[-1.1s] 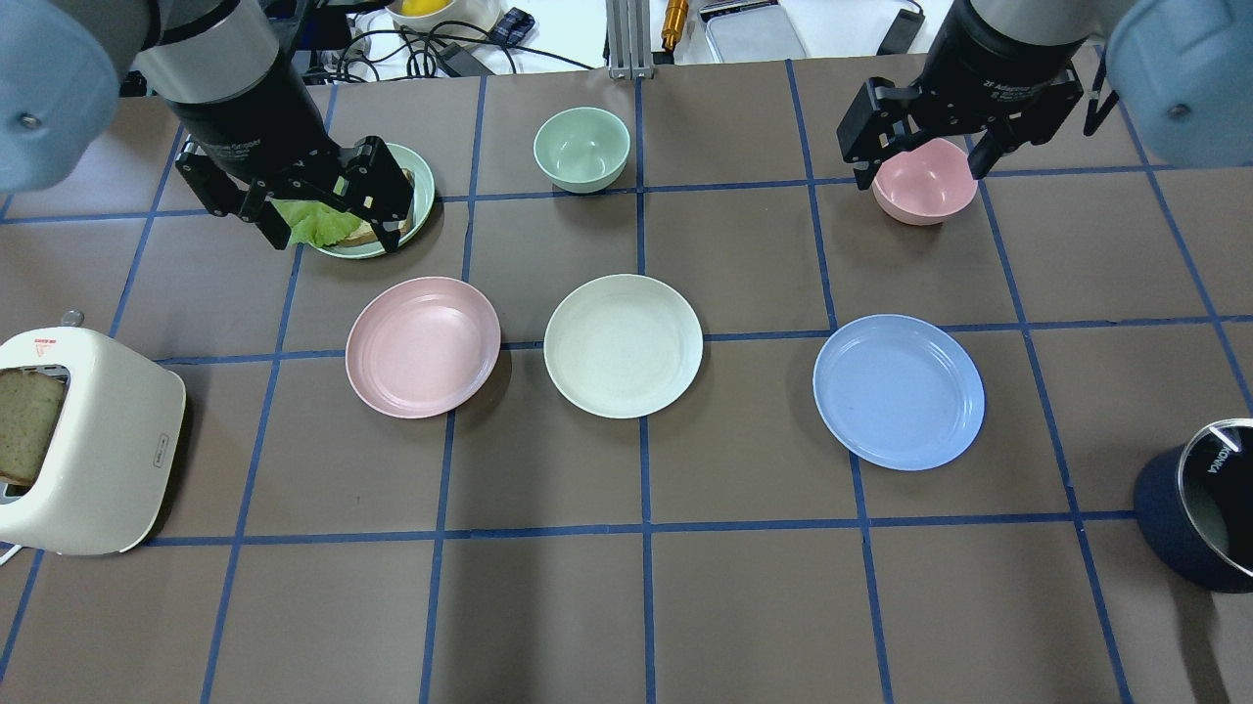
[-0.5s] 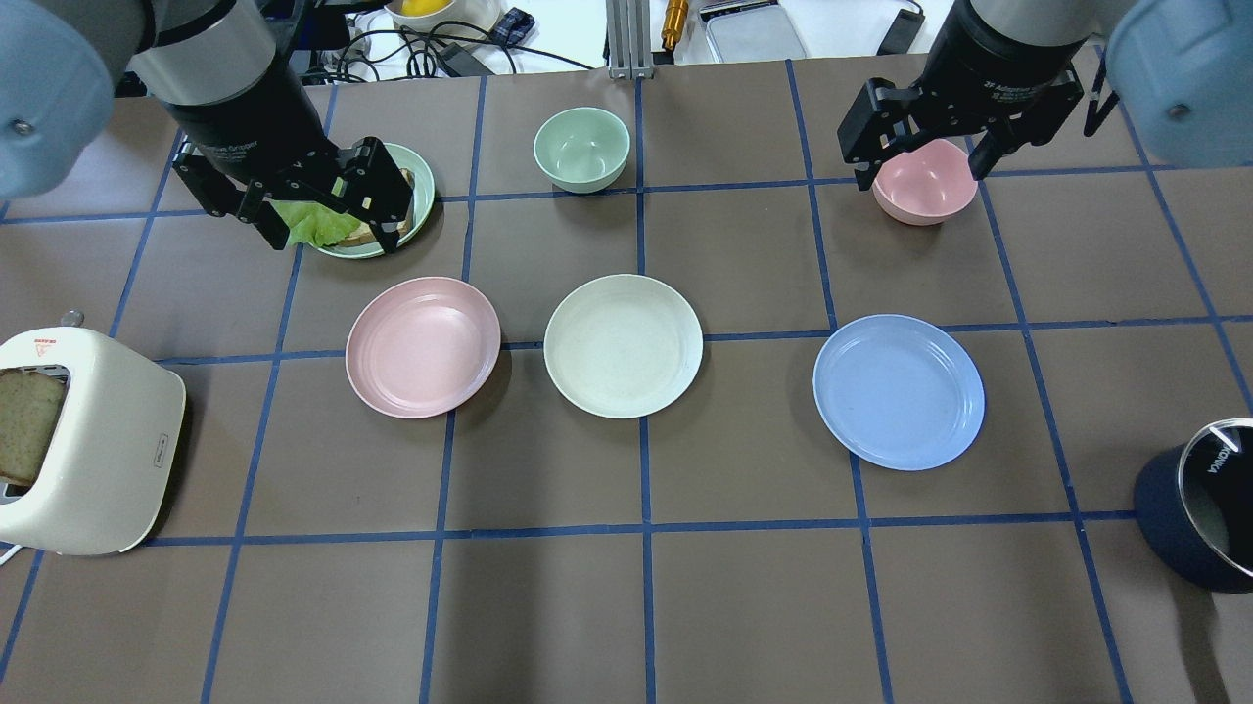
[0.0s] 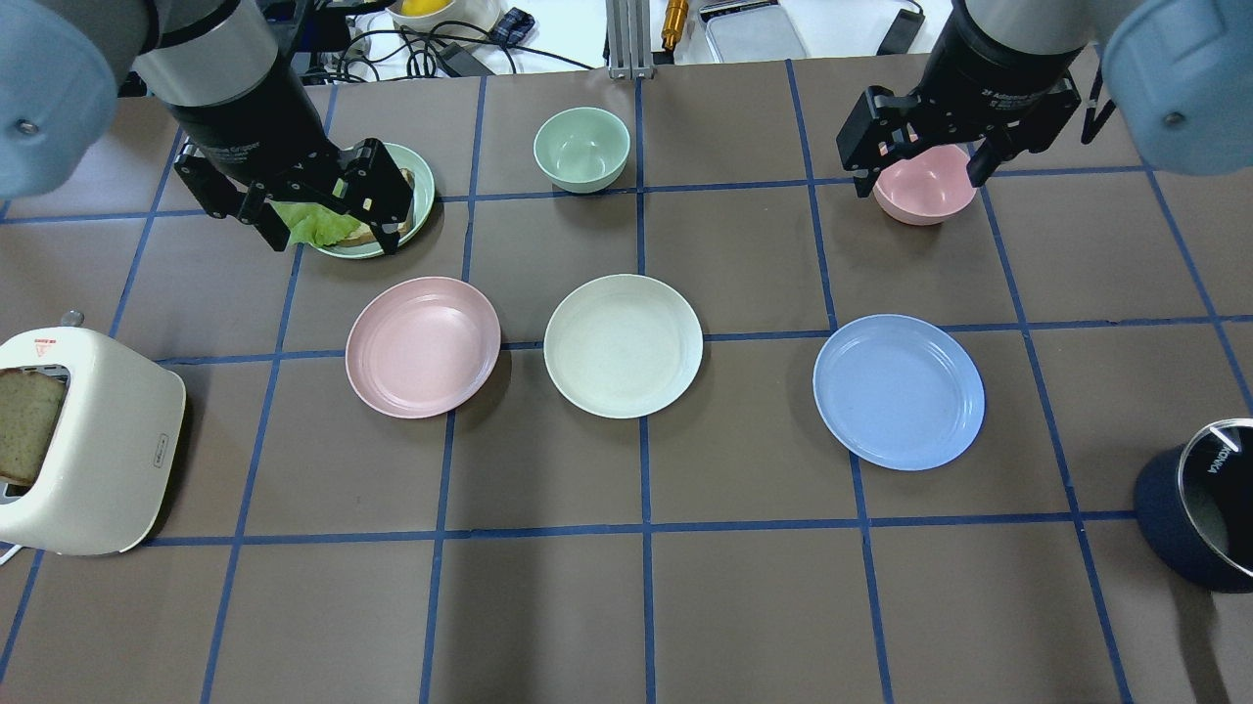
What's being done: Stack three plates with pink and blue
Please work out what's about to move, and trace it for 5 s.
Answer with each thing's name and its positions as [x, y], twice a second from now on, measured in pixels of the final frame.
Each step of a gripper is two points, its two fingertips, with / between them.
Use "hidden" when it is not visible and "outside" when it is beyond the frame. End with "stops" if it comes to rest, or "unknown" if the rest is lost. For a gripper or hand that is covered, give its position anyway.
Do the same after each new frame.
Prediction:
pink plate: [423, 346] [423, 346] [423, 346] [423, 346] [423, 346] [422, 346] [411, 346] [462, 303] [560, 303] [600, 333] [617, 344]
blue plate: [899, 391] [899, 391] [899, 391] [899, 391] [899, 391] [899, 391] [899, 391] [896, 378] [903, 356] [910, 325] [900, 307]
robot's left gripper: [290, 245]/[391, 247] [293, 248]/[393, 251] [334, 264]/[424, 266] [414, 320]/[488, 323] [458, 358]/[521, 364] [480, 368]/[510, 371] [483, 352]/[486, 352] [532, 294]/[535, 294] [641, 289]/[644, 289] [686, 328]/[688, 328] [686, 322]/[709, 323]
robot's right gripper: [862, 188]/[966, 180] [867, 205]/[968, 198] [893, 223]/[984, 222] [947, 305]/[1025, 310] [953, 366]/[1025, 367] [948, 381]/[1014, 383] [955, 389]/[995, 390] [970, 377]/[973, 378] [981, 350]/[984, 350] [995, 315]/[997, 315] [997, 304]/[1000, 304]

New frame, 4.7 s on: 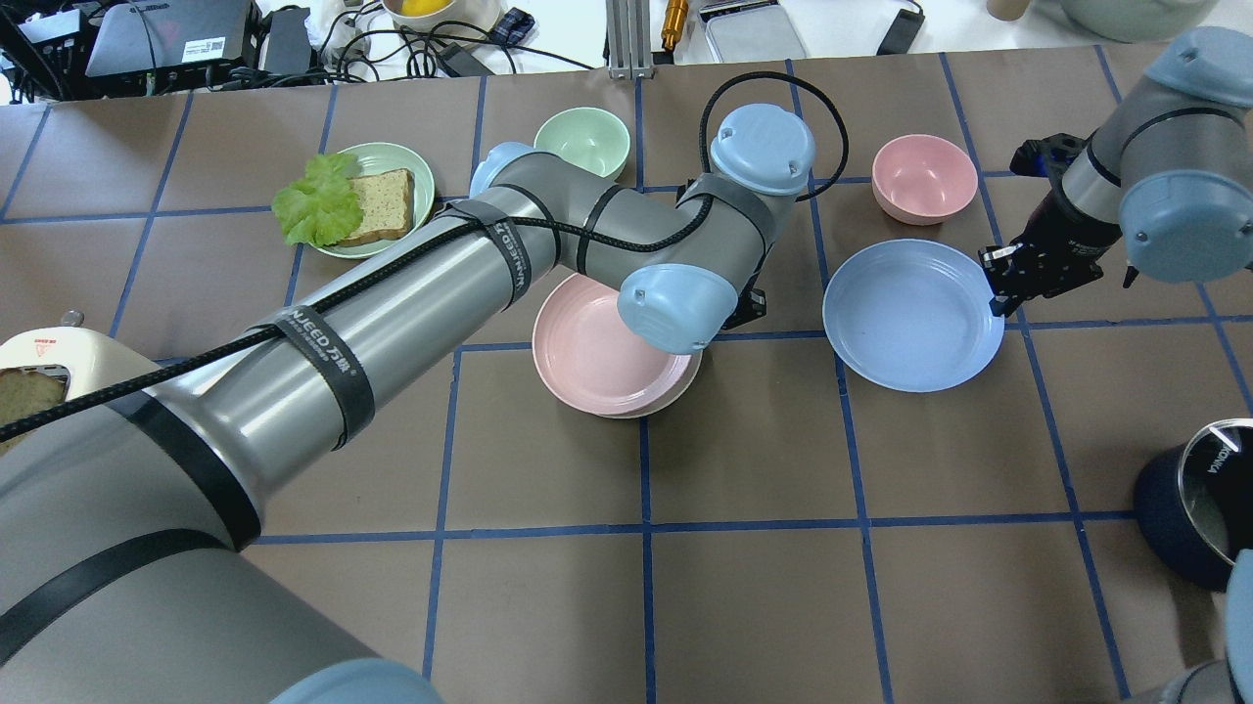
blue plate: [912, 315] [894, 304] [847, 294] [743, 295] [664, 309] [625, 327] [621, 339] stops
robot's left gripper: [690, 333]/[694, 334] [671, 304]/[716, 307] [565, 250]/[645, 253] [452, 246]/[545, 243] [379, 240]/[481, 233] [368, 252]/[471, 244] stops
robot's right gripper: [996, 310]/[998, 311] [997, 300]/[1000, 301] [935, 293]/[938, 293] [820, 296]/[823, 296] [725, 321]/[728, 322] [696, 339]/[698, 340] [690, 321]/[730, 332] [755, 249]/[831, 259] [845, 219]/[934, 218] [882, 203]/[982, 196] [880, 187]/[983, 182]

